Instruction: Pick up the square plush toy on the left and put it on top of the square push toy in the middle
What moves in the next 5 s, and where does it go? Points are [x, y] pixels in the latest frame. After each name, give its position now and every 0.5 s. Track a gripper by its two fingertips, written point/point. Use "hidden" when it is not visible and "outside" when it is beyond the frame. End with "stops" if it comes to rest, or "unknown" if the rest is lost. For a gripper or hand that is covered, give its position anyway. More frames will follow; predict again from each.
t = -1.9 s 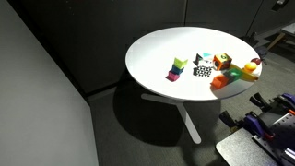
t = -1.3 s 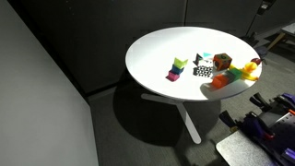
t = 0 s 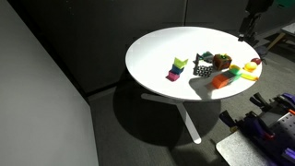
gripper: [248, 35]/[241, 41] [242, 42]/[239, 49] [240, 43]/[240, 51] [240, 43]/[240, 51] [235, 47]/[235, 55] [229, 52]/[229, 60] [226, 57]/[226, 65] [222, 60]/[222, 67] [218, 61]/[219, 68] [216, 60]/[216, 68] [215, 60]/[215, 67]

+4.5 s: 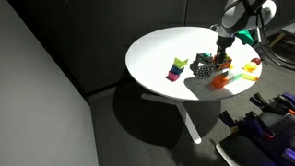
black-and-white patterned plush cube: [204, 69] [204, 69] [204, 69] [204, 69] [204, 69] [204, 69] [204, 69] [204, 69] [205, 66] [206, 61] [208, 53]
gripper: [216, 60]/[216, 68] [215, 60]/[215, 67] [214, 60]/[214, 68] [213, 60]/[213, 68] [212, 60]/[212, 67] [212, 61]/[212, 68] [210, 61]/[210, 69] [209, 62]/[209, 69] [208, 63]/[208, 66] [209, 60]/[209, 61] [209, 50]/[208, 51]

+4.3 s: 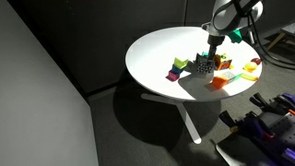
black-and-white patterned plush cube: [206, 65] [207, 57] [208, 49] [210, 42] [210, 44] [210, 47] [208, 47] stops
gripper: [209, 62]/[209, 64] [209, 55]/[209, 57] [210, 44]/[209, 46] [215, 39]/[213, 41] [214, 42]/[212, 43] [214, 44]/[213, 45] [212, 45]/[210, 46] [213, 44]/[209, 46] [216, 39]/[207, 45] [216, 38]/[207, 44] [216, 36]/[207, 42]

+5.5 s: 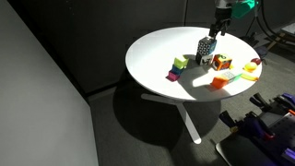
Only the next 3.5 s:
gripper: [222, 36]/[213, 42] [229, 36]/[220, 43] [235, 34]/[226, 40] [240, 30]/[231, 37] [242, 26]/[234, 33] [244, 21]/[236, 29] stops

